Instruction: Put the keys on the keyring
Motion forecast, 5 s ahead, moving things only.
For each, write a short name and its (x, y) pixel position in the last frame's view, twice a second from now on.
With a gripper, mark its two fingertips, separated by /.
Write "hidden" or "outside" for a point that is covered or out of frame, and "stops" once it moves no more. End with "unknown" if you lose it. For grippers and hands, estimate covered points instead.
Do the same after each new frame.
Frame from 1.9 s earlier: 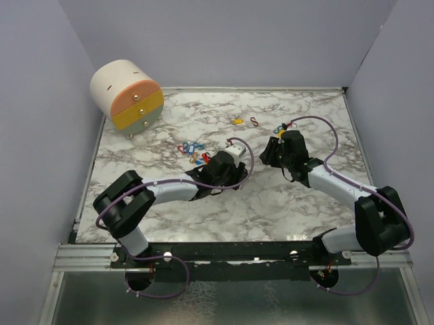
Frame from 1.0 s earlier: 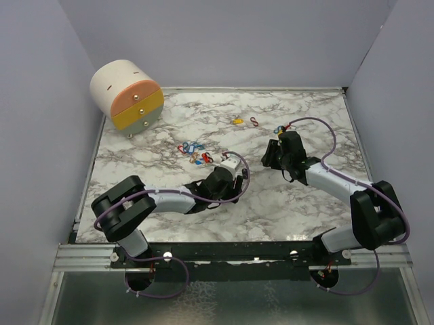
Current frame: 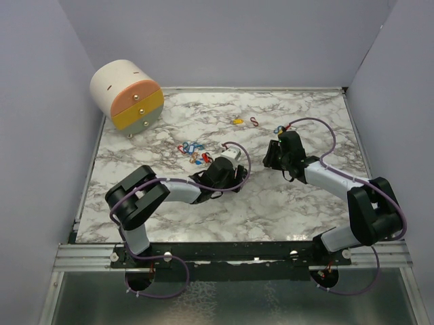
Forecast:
robot's left gripper: (229, 176)/(242, 181) (230, 176)/(240, 180) (221, 177)/(234, 181) (217, 177)/(230, 182) stops
robot's right gripper: (265, 160)/(274, 162) (265, 160)/(274, 162) (258, 166)/(264, 166) (245, 172)/(250, 171) (242, 175)/(246, 174) (242, 174)/(242, 174) (241, 171)/(243, 170) (239, 174)/(241, 173) (238, 174)/(239, 174) (243, 167)/(244, 167) (248, 162)/(249, 162)

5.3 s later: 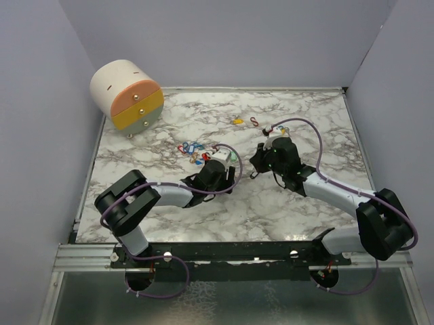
robot's left gripper: (220, 177)/(234, 182) (228, 176)/(240, 180) (230, 177)/(238, 181) (236, 178)/(236, 178) (229, 179)/(230, 179) (226, 176)/(226, 176) (226, 176)/(226, 176) (226, 175)/(226, 176) (228, 171)/(229, 171) (239, 163)/(239, 163) (241, 165)/(241, 165)
robot's right gripper: (250, 159)/(251, 159) (255, 161)/(256, 160) (256, 159)/(257, 159) (257, 159)/(258, 159) (253, 168)/(258, 168) (255, 169)/(260, 169) (257, 168)/(263, 168) (259, 169)/(262, 168) (262, 166)/(262, 166) (253, 168)/(253, 168) (248, 168)/(249, 168)

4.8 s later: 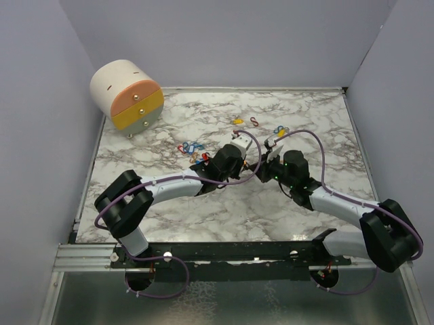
key with black tag: (252, 167) (250, 168) (246, 173) (245, 172) (245, 171) (246, 170) (247, 168) (250, 166) (258, 161) hidden (281, 144)
orange S-shaped carabiner: (245, 165) (244, 165) (243, 163) (243, 161) (244, 163) (245, 163) (246, 163) (249, 164) hidden (285, 165) (285, 165)
robot's left gripper: (240, 164)/(240, 164) (240, 165)/(240, 165) (239, 163)/(239, 163) (239, 161)/(239, 162) (240, 164)/(240, 164) (241, 165)/(241, 165) (242, 166)/(242, 166) (242, 166)/(243, 166) (224, 162)/(238, 169) (209, 157)/(231, 165) (211, 159)/(233, 166)
robot's right gripper: (249, 166)/(250, 166) (247, 168)/(247, 168) (243, 170)/(244, 169) (243, 171)/(243, 170) (243, 168)/(244, 168) (245, 167)/(245, 167) (246, 166)/(247, 165) (249, 163)/(250, 163) (257, 159)/(258, 158) (276, 138)/(277, 139) (284, 131)/(291, 132)

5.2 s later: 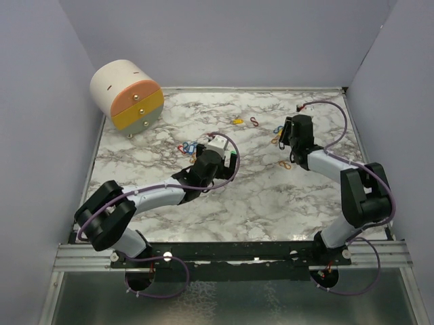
orange S-shaped carabiner: (285, 165) (285, 165) (285, 165) hidden hidden hidden hidden hidden hidden (279, 162) (276, 161)
robot's left gripper: (213, 158)/(234, 165) (222, 156)/(243, 163) (224, 158)/(245, 165) (222, 158)/(243, 165) (220, 158)/(241, 165) (219, 158)/(240, 165) (219, 158)/(240, 165) stops
robot's right gripper: (283, 132)/(290, 133) (283, 149)/(293, 151) (279, 156)/(294, 158) (276, 161)/(291, 164) (273, 162)/(288, 164) (270, 165)/(285, 167) (272, 164)/(282, 165) (277, 164)/(282, 164) (279, 163)/(279, 163) (278, 165)/(282, 165) (275, 164)/(278, 164)

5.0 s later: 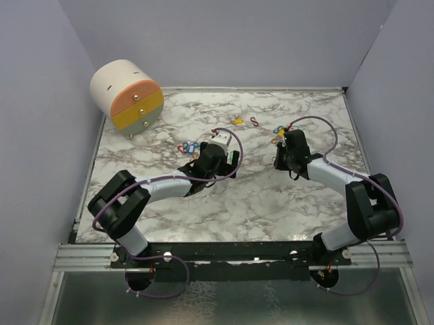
orange S-shaped carabiner: (275, 161) (261, 167) (251, 163) (247, 161) (245, 161) (243, 162) (239, 164) hidden hidden hidden (242, 163)
robot's left gripper: (216, 158)/(237, 165) (221, 159)/(240, 165) (229, 161)/(240, 165) (240, 163)/(245, 166) (242, 161)/(247, 163) (244, 161)/(245, 161) (237, 161)/(238, 162) (239, 162)/(239, 162) (241, 164)/(242, 164) stops
robot's right gripper: (275, 164)/(277, 164) (261, 170)/(261, 170) (251, 163)/(251, 163) (249, 164)/(249, 164) (246, 165)/(247, 165) (245, 166)/(246, 165) (248, 163)/(252, 161) (242, 169)/(255, 161) (235, 174)/(248, 165) (240, 170)/(249, 164) (243, 167)/(244, 166)

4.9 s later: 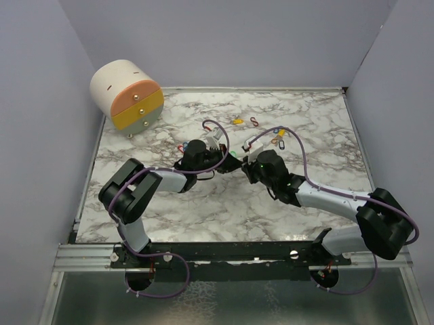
robot's left gripper: (243, 164)/(243, 164) (234, 160)/(243, 162) (224, 158)/(236, 160) (217, 161)/(229, 163) (228, 157)/(239, 161) (229, 155)/(238, 160) (230, 156)/(237, 162) (231, 154)/(237, 159) (233, 155)/(234, 156) (232, 153)/(232, 153) (240, 159)/(240, 159)
robot's right gripper: (243, 167)/(244, 166) (245, 166)/(245, 166) (243, 163)/(244, 162) (247, 165)/(248, 165) (257, 164)/(258, 163) (261, 162)/(262, 162) (264, 159)/(265, 159) (264, 159)/(265, 159) (264, 159)/(265, 159) (263, 160)/(264, 160) (257, 163)/(258, 162)

